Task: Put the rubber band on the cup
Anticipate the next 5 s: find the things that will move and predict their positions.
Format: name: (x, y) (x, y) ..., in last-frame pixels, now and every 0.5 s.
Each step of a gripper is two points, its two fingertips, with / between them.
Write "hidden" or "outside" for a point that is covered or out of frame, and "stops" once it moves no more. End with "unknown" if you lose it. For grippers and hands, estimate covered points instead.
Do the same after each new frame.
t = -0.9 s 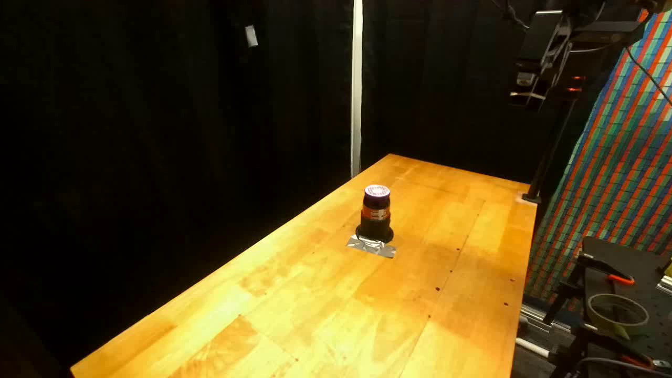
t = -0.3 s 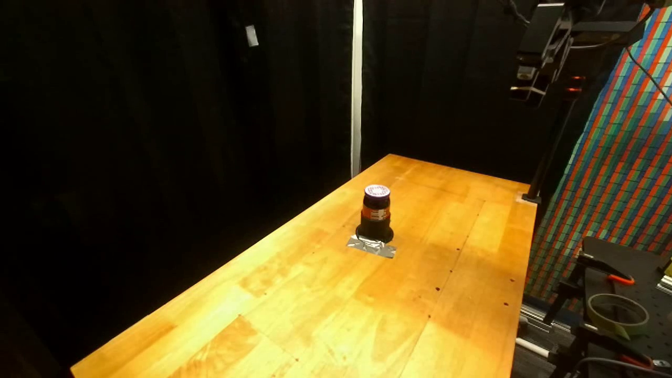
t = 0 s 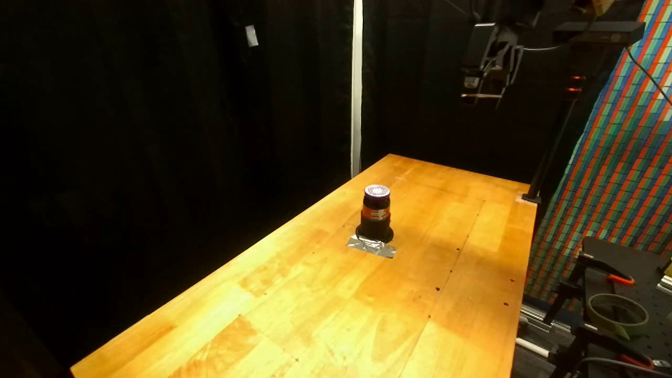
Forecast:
rubber band: (482, 96) (431, 132) (387, 160) (383, 169) (378, 178) (374, 184) (370, 186) stops
gripper: (489, 108)/(469, 104) (442, 138)/(419, 142) (399, 162)/(378, 170) (377, 179)/(356, 188) (381, 186)/(361, 195) (385, 187)/(367, 195) (382, 192)/(363, 202) (378, 192)/(359, 201) (375, 193)/(356, 202) (378, 191)/(359, 199) (383, 194)/(364, 203)

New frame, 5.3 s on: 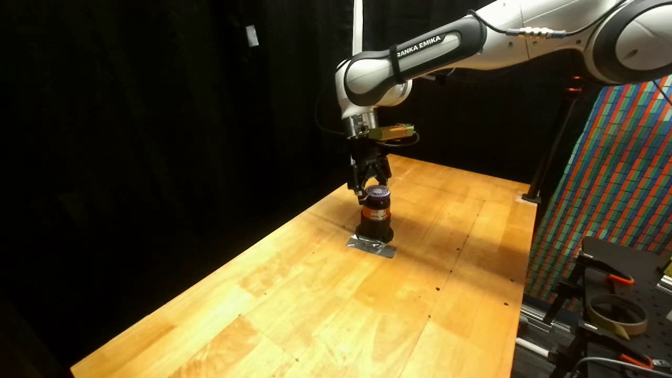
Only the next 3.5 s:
rubber band: (372, 191) (379, 197) (385, 203) (388, 203) (387, 202) (383, 199) (380, 198) (378, 197)
gripper: (385, 196)/(365, 204) (393, 197)/(373, 206) (400, 206)/(384, 213) (406, 214)/(402, 216) (404, 212)/(404, 213) (397, 198)/(397, 198) (390, 198)/(390, 198) (386, 196)/(385, 196)

